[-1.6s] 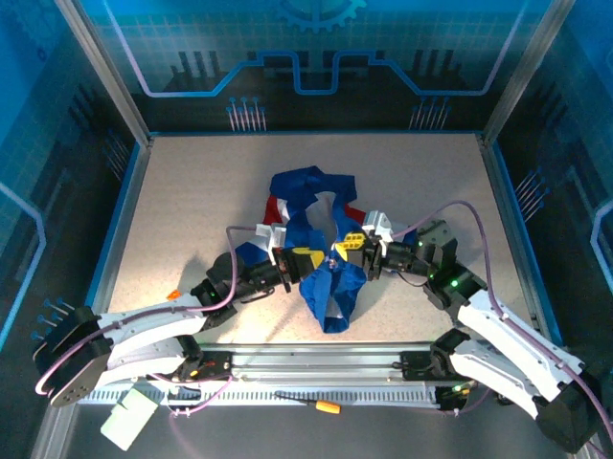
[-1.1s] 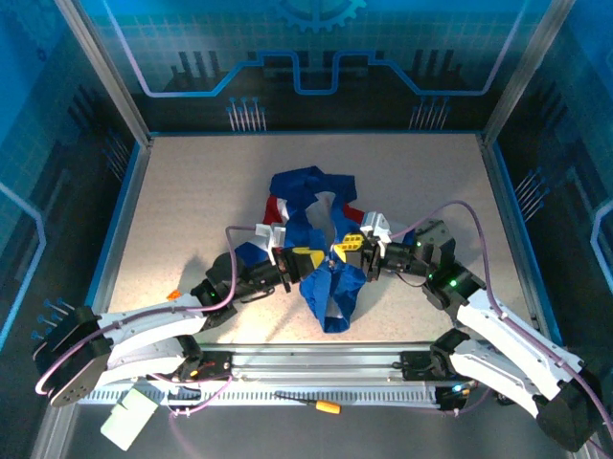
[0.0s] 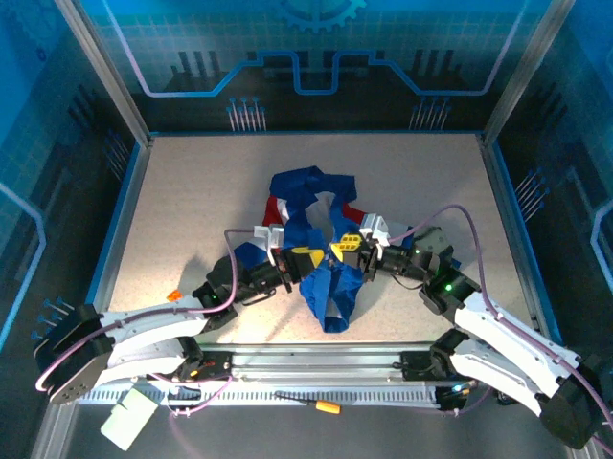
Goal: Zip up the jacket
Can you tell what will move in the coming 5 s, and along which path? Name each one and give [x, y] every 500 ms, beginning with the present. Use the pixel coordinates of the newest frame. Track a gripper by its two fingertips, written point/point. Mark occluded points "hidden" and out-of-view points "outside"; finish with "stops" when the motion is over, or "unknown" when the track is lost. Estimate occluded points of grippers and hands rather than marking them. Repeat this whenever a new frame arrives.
robot's left gripper: [322, 253]/[322, 253] [321, 252]/[321, 252] [318, 248]/[318, 248] [320, 251]/[320, 251] [321, 250]/[321, 250] [311, 246]/[311, 246] [308, 248]/[308, 248] [298, 247]/[298, 247] [306, 247]/[306, 247] stops
robot's right gripper: [334, 245]/[335, 244] [332, 243]/[332, 243] [331, 239]/[331, 238] [332, 236]/[333, 236] [328, 239]/[328, 238] [326, 236]/[326, 236] [323, 233]/[323, 233] [325, 233]/[325, 233] [325, 231]/[325, 231] [323, 232]/[323, 232] [320, 234]/[320, 234]

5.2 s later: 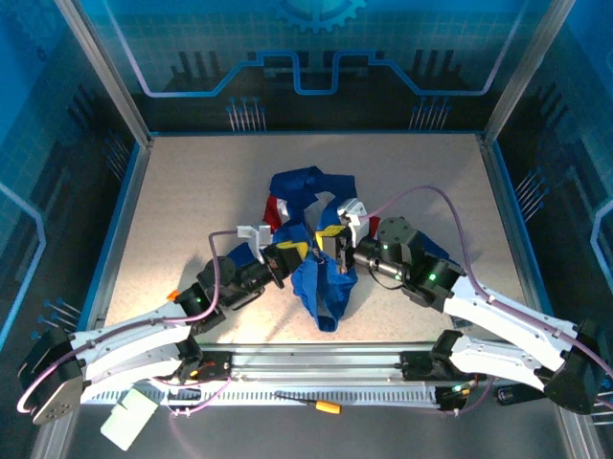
robot's left gripper: [305, 245]/[305, 245] [307, 246]/[307, 246] [311, 245]/[311, 245] [311, 246]/[311, 246] [316, 248]/[316, 248] [317, 253]/[317, 253] [316, 257]/[316, 257] [315, 259]/[315, 259] [321, 265]/[321, 265] [321, 266]/[322, 266] [319, 270]/[319, 270]
robot's right gripper: [320, 234]/[320, 234] [320, 233]/[320, 233] [321, 229]/[321, 229] [323, 227]/[323, 227] [326, 226]/[327, 226] [329, 229]/[329, 229] [328, 233]/[328, 233] [327, 236]/[327, 236] [334, 235]/[341, 232] [349, 252]/[356, 249] [340, 284]/[348, 273]

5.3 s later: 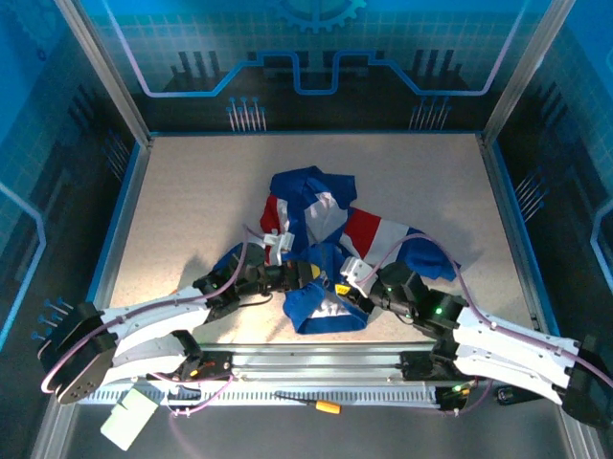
robot's left gripper: [318, 272]/[318, 272] [317, 273]/[317, 273] [317, 273]/[317, 273] [318, 274]/[318, 274] [317, 273]/[318, 273] [314, 277]/[315, 277] [301, 260]/[312, 265] [299, 264]/[305, 283] [318, 276]/[319, 291] stops
robot's right gripper: [338, 286]/[345, 273] [330, 285]/[336, 269] [329, 282]/[334, 269] [327, 270]/[327, 270] [325, 267]/[326, 267] [324, 271]/[324, 271] [326, 276]/[326, 275] stops

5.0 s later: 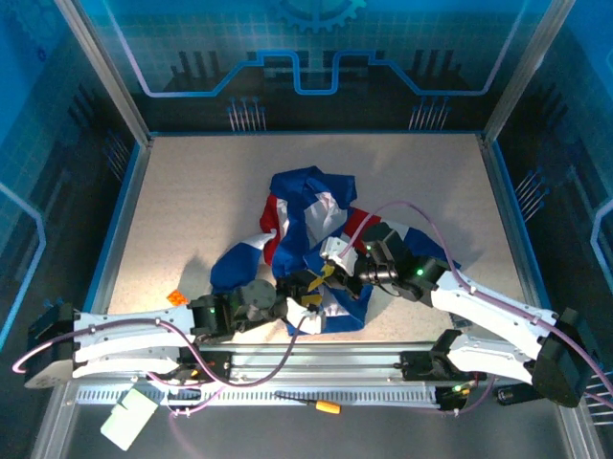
robot's left gripper: [321, 280]/[320, 296] [319, 278]/[320, 283] [312, 277]/[313, 277] [302, 269]/[308, 284] [311, 279]/[316, 297] [316, 280]/[321, 293] [313, 284]/[313, 284] [312, 283]/[315, 293] [316, 289]/[322, 305] [319, 283]/[327, 299] [318, 279]/[325, 290]

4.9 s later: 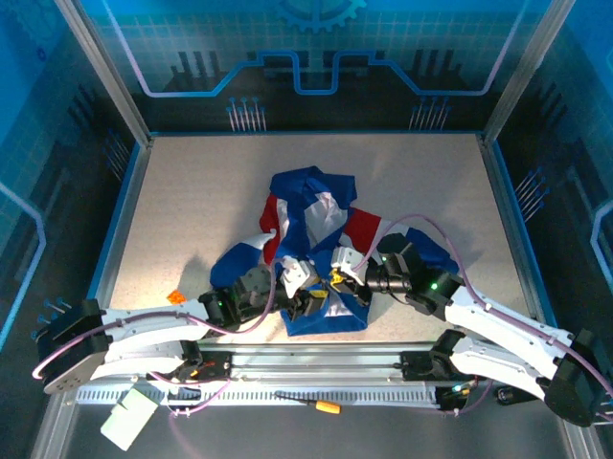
robot's left gripper: [319, 280]/[327, 293] [318, 280]/[321, 286] [311, 281]/[315, 289] [311, 280]/[318, 293] [315, 284]/[321, 297] [317, 284]/[323, 297] [313, 277]/[317, 284] [313, 283]/[314, 284] [320, 289]/[321, 289] [335, 291]/[335, 291] [342, 290]/[342, 290]
robot's right gripper: [330, 279]/[330, 279] [330, 279]/[330, 279] [330, 279]/[330, 278] [330, 279]/[330, 279] [330, 280]/[330, 279] [329, 281]/[329, 281] [329, 280]/[329, 280] [329, 280]/[329, 280] [337, 288]/[342, 277] [354, 286]/[360, 283] [352, 293]/[360, 291]

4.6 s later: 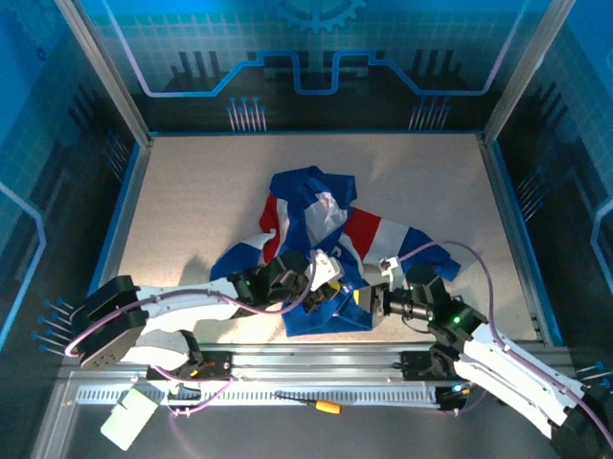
robot's left gripper: [338, 287]/[338, 288] [342, 290]/[342, 290] [341, 288]/[341, 288] [341, 289]/[341, 289] [339, 285]/[339, 286] [328, 276]/[328, 277] [310, 260]/[311, 261] [303, 246]/[303, 246] [295, 218]/[295, 219] [300, 215]/[300, 215] [305, 228]/[305, 228]
robot's right gripper: [355, 293]/[360, 292] [351, 292]/[358, 290] [349, 291]/[353, 289] [348, 288]/[349, 288] [353, 287]/[353, 287] [357, 291]/[357, 291] [365, 296]/[365, 296] [368, 303]/[368, 303] [370, 304]/[370, 304] [365, 282]/[373, 281] [349, 227]/[361, 227]

